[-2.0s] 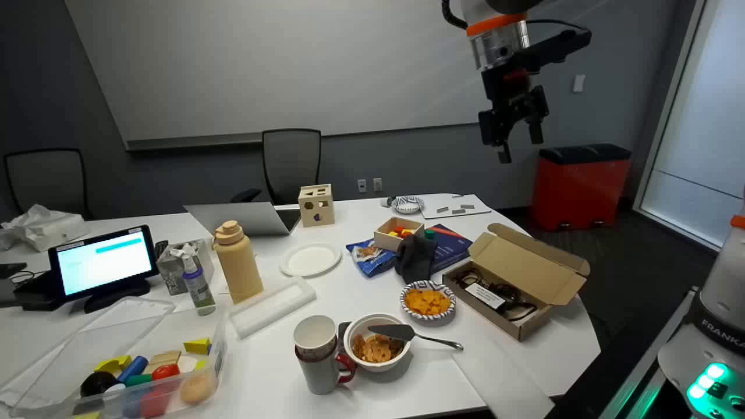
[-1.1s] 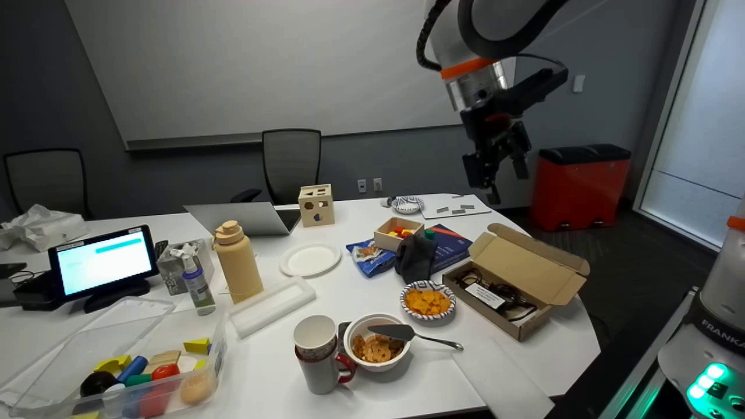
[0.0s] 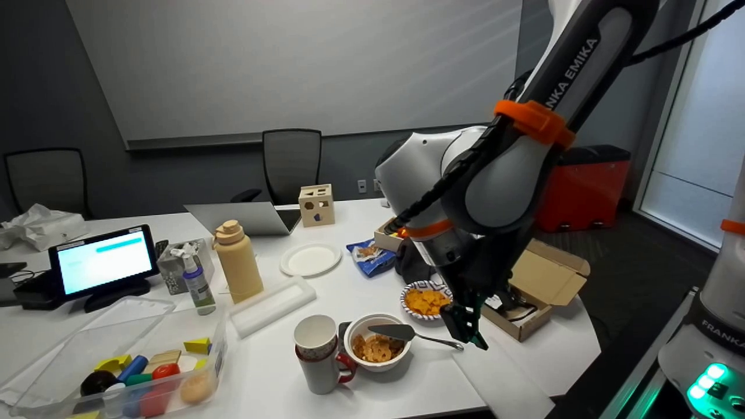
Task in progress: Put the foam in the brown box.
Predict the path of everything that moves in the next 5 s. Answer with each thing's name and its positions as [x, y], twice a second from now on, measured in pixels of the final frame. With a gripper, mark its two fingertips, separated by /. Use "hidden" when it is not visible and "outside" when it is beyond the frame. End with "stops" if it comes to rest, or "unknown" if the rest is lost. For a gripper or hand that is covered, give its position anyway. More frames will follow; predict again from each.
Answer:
gripper: [507, 304]/[483, 343] [498, 315]/[477, 354] [491, 350]/[475, 394] [499, 377]/outside [505, 392]/outside [511, 389]/outside [516, 387]/outside [519, 394]/[510, 416] [517, 404]/[517, 405] [524, 394]/outside [532, 384]/outside

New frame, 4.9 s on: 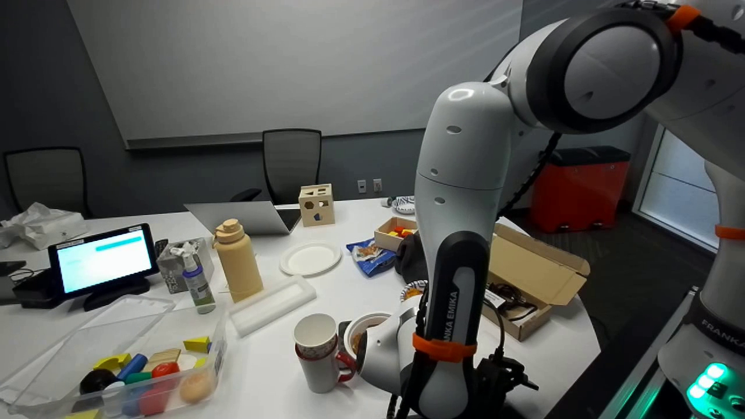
white foam block: [501, 379] [501, 380] [501, 382] [496, 385] [491, 388] [488, 383] [503, 331] [516, 277] [513, 277] [512, 285] [505, 287]
gripper: [532, 385]/outside [536, 384]/outside [539, 396]/[533, 417] [534, 399]/[532, 406] [509, 389]/[507, 396] [490, 393]/[487, 400] [509, 333]/[507, 340] [517, 269]/[515, 274] [514, 282]/[512, 286] [520, 284]/[517, 288] [510, 287]/[507, 291]

